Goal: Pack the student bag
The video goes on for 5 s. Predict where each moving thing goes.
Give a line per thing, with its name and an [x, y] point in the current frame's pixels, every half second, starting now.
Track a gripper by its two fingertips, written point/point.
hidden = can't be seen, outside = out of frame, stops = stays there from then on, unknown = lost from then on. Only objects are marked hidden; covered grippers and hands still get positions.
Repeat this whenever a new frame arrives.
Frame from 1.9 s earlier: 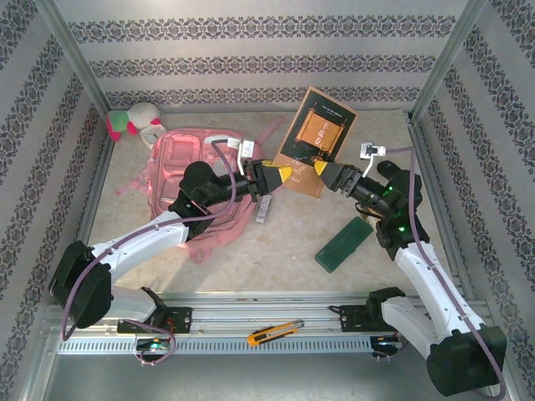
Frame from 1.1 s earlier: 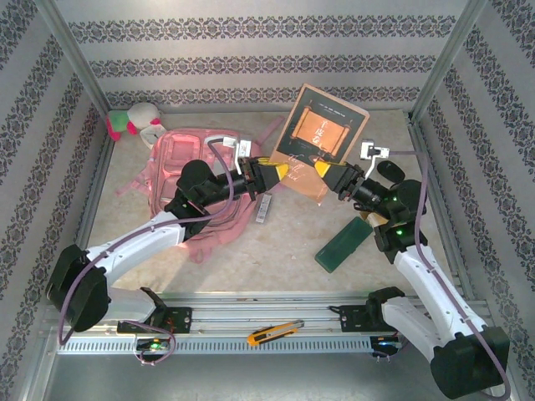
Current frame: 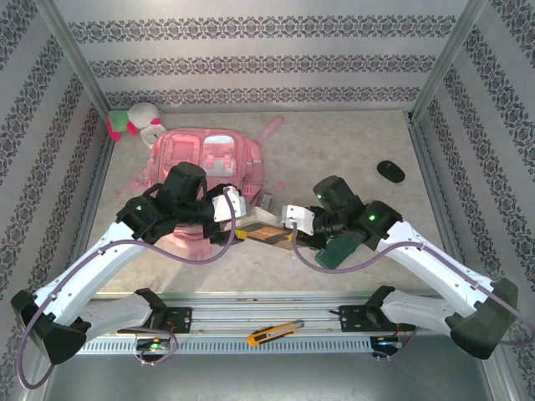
orange and black book: [268, 231] [271, 216] [287, 199] [303, 182] [313, 179] [314, 182] [314, 182] [315, 181] [321, 186] [285, 207] [260, 198]
pink backpack: [205, 187] [205, 187] [205, 187] [205, 187] [205, 187] [205, 187] [205, 187] [211, 188] [227, 191] [231, 189] [231, 188]
robot's left gripper: [243, 201]/[246, 232] [244, 215]/[244, 218] [249, 194]/[250, 198] [239, 177]/[244, 193] [195, 190]/[203, 215] [193, 192]/[198, 216] [192, 194]/[198, 219] [204, 197]/[204, 197] [230, 183]/[230, 183] [234, 163]/[234, 163] [235, 160]/[235, 160]
robot's right gripper: [290, 236]/[290, 232] [295, 218]/[299, 204] [307, 202]/[311, 189] [314, 190]/[314, 189] [327, 193]/[329, 192] [327, 196]/[328, 195] [327, 196]/[328, 195] [327, 193]/[329, 193] [337, 191]/[339, 192] [301, 210]/[303, 212] [269, 206]/[271, 208]

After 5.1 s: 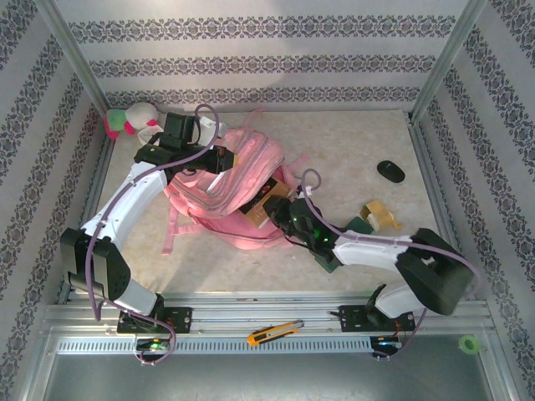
pink backpack: [231, 188] [232, 189] [232, 189] [232, 190] [230, 190] [229, 191] [228, 192] [227, 192] [229, 186] [233, 175] [236, 167]
robot's left gripper: [235, 160]/[236, 160] [238, 157]/[238, 157] [238, 156]/[238, 156] [237, 157]/[237, 157] [244, 191]/[244, 191] [244, 210]/[250, 218] [183, 165]/[205, 168] [176, 205]/[196, 201] [177, 211]/[195, 205] [177, 200]/[194, 198] [185, 205]/[196, 203]
robot's right gripper: [265, 201]/[266, 203] [241, 183]/[242, 185] [241, 182]/[246, 192] [265, 199]/[271, 211] [302, 194]/[309, 206] [292, 199]/[306, 207] [248, 211]/[259, 192] [248, 250]/[243, 230] [246, 229]/[246, 229] [254, 171]/[254, 171] [252, 170]/[252, 169]

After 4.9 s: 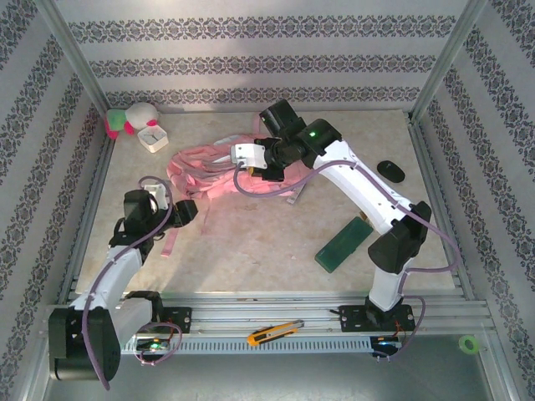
pink backpack: [236, 167] [236, 165] [228, 159] [225, 160] [234, 168] [243, 175] [250, 182] stops
robot's left gripper: [184, 207]/[196, 204] [196, 201]/[196, 201] [203, 199]/[203, 199] [243, 190]/[245, 193] [210, 189]/[224, 208] [214, 187]/[220, 208] [229, 214]/[229, 215] [237, 215]/[237, 216] [238, 216]/[238, 216] [231, 210]/[237, 220] [228, 193]/[238, 215]
robot's right gripper: [252, 169]/[252, 169] [250, 166]/[250, 166] [247, 163]/[247, 163] [239, 175]/[239, 175] [262, 185]/[262, 184] [266, 193]/[266, 192] [272, 196]/[276, 180] [272, 217]/[286, 207] [247, 202]/[266, 207] [258, 190]/[258, 190] [269, 198]/[269, 198]

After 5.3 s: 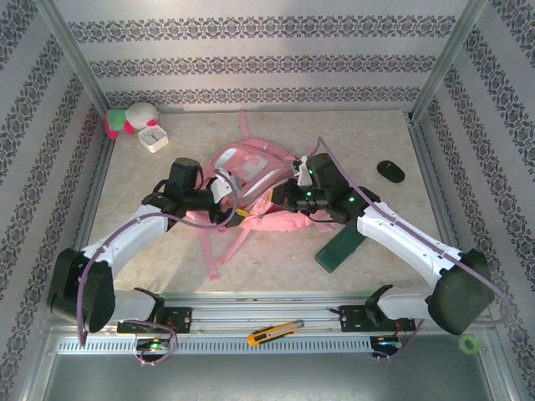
pink backpack: [252, 185] [252, 185] [252, 185] [254, 185] [256, 186] [259, 190] stops
robot's left gripper: [241, 191]/[248, 214] [248, 189]/[254, 214] [245, 187]/[253, 217] [250, 196]/[256, 226] [258, 209]/[259, 212] [263, 211]/[265, 213] stops
robot's right gripper: [269, 199]/[269, 199] [272, 198]/[272, 198] [271, 199]/[271, 199] [271, 199]/[271, 199] [280, 192]/[287, 197] [277, 212]/[288, 213] [266, 208]/[275, 211] [270, 205]/[275, 206] [271, 206]/[274, 207] [273, 208]/[280, 211] [272, 212]/[281, 215]

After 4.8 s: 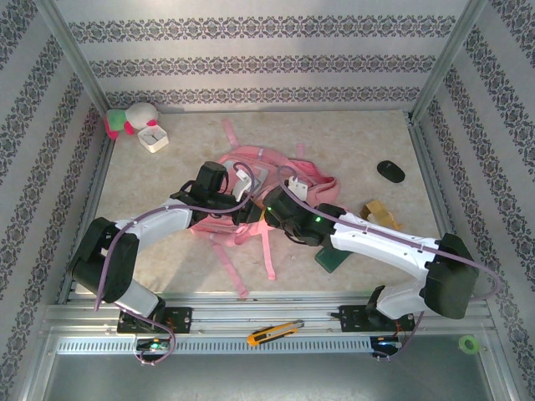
pink backpack: [262, 192] [262, 192] [251, 193] [242, 194] [240, 195] [238, 195] [236, 193] [240, 196] [243, 198] [243, 199] [244, 203]
robot's left gripper: [265, 212]/[267, 213] [265, 212]/[266, 214] [256, 212]/[257, 215] [233, 212]/[240, 226] [223, 215]/[238, 239] [251, 210]/[259, 239] [262, 220]/[263, 223] [266, 219]/[267, 223] [266, 217]/[268, 220] [264, 217]/[266, 220] [258, 223]/[260, 227]
robot's right gripper: [272, 210]/[279, 212] [276, 215]/[281, 216] [275, 216]/[275, 216] [275, 227]/[275, 227] [273, 233]/[273, 233] [272, 231]/[272, 231] [272, 224]/[272, 224] [271, 226]/[274, 225] [269, 223]/[273, 222] [293, 214]/[293, 214] [282, 226]/[287, 225]

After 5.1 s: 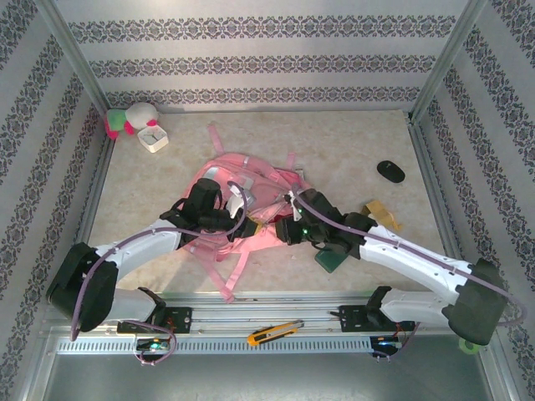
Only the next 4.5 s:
robot's left gripper: [260, 223]/[261, 226] [263, 215]/[265, 217] stops
robot's right gripper: [278, 229]/[283, 227] [266, 230]/[273, 230] [273, 221]/[276, 222] [280, 218]/[282, 218] [273, 216]/[282, 216] [271, 217]/[279, 217] [267, 218]/[277, 217] [275, 217]/[277, 217] [287, 214]/[288, 214] [279, 217]/[288, 214]

